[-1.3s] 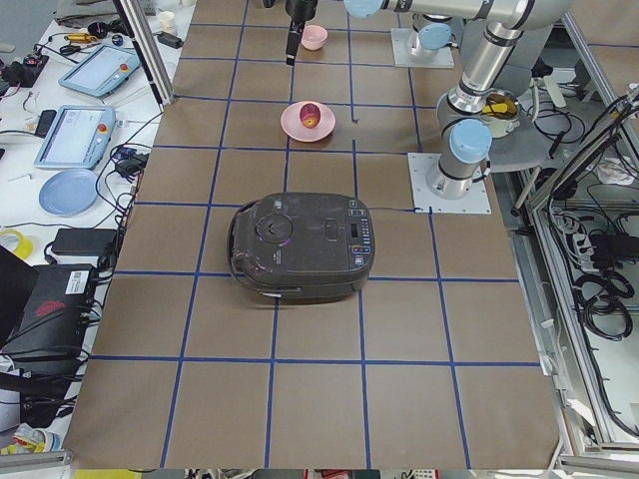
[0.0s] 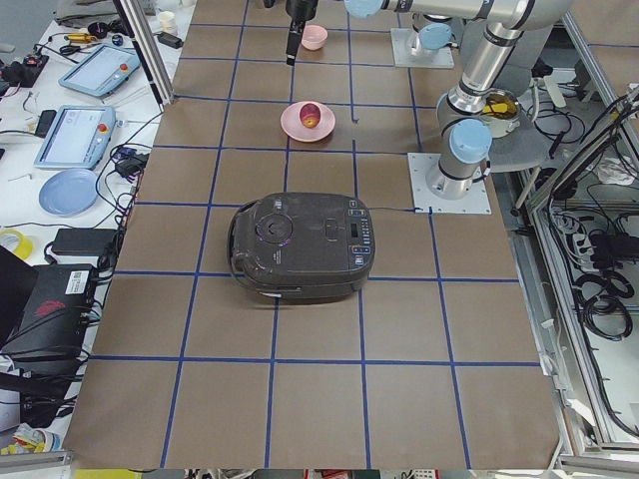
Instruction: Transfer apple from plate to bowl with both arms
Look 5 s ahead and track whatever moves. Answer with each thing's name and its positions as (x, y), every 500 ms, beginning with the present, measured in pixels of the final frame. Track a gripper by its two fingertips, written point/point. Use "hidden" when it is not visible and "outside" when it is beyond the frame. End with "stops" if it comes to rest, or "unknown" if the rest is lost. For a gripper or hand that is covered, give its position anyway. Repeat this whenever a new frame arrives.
red apple: (310, 115) (310, 115) (310, 115) (310, 115) (310, 115) (310, 115) (310, 115) (310, 115) (310, 115) (309, 113) (303, 94)
left gripper: (291, 65)/(292, 59) (291, 65)/(292, 59) (291, 65)/(292, 59) (291, 65)/(292, 59) (289, 69)/(290, 63) (287, 76)/(288, 69) (293, 93)/(293, 86) (300, 106)/(300, 99) (305, 114)/(305, 106) (310, 120)/(310, 111) (305, 100)/(305, 91)

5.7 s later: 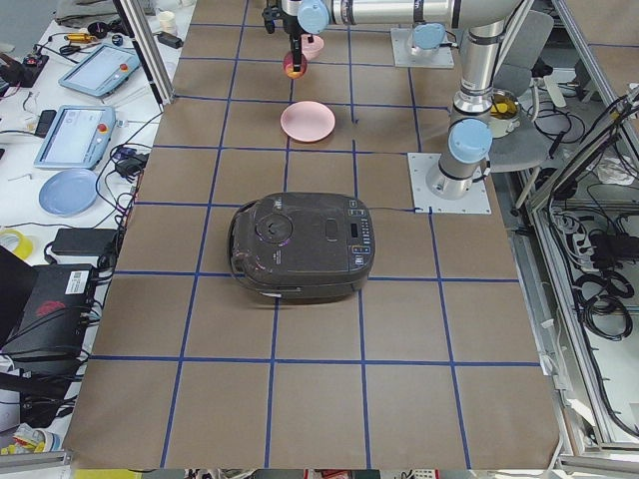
red apple: (295, 65) (298, 62) (301, 60) (309, 54) (311, 58) (313, 64) (315, 71) stops
small pink bowl: (310, 46) (315, 60) (318, 73) stops
left gripper: (297, 71)/(297, 62) (301, 68)/(300, 59) (305, 66)/(303, 57) (316, 58)/(306, 51) (318, 62)/(307, 55) (320, 67)/(309, 60) (322, 74)/(311, 67) (322, 75)/(311, 67) (320, 73)/(310, 65) (315, 62)/(308, 55) (309, 51)/(306, 45)
right gripper: (310, 42)/(310, 37) (316, 55)/(315, 50) (320, 67)/(319, 61) (319, 55)/(318, 49) (313, 34)/(312, 28) outside outside outside outside outside outside

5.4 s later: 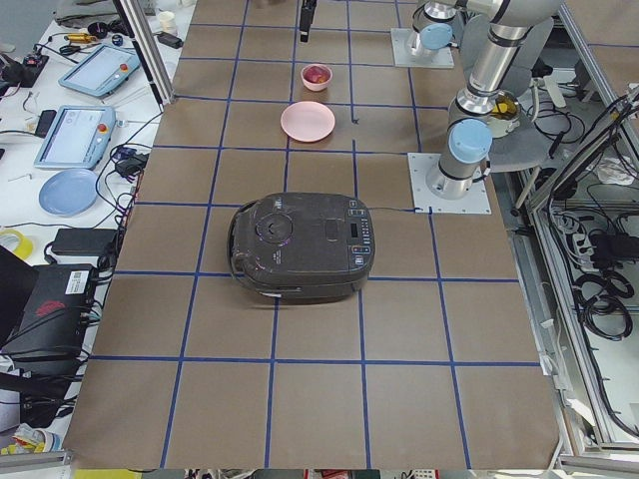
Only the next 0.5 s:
left gripper: (304, 42)/(305, 36) (300, 60)/(300, 53)

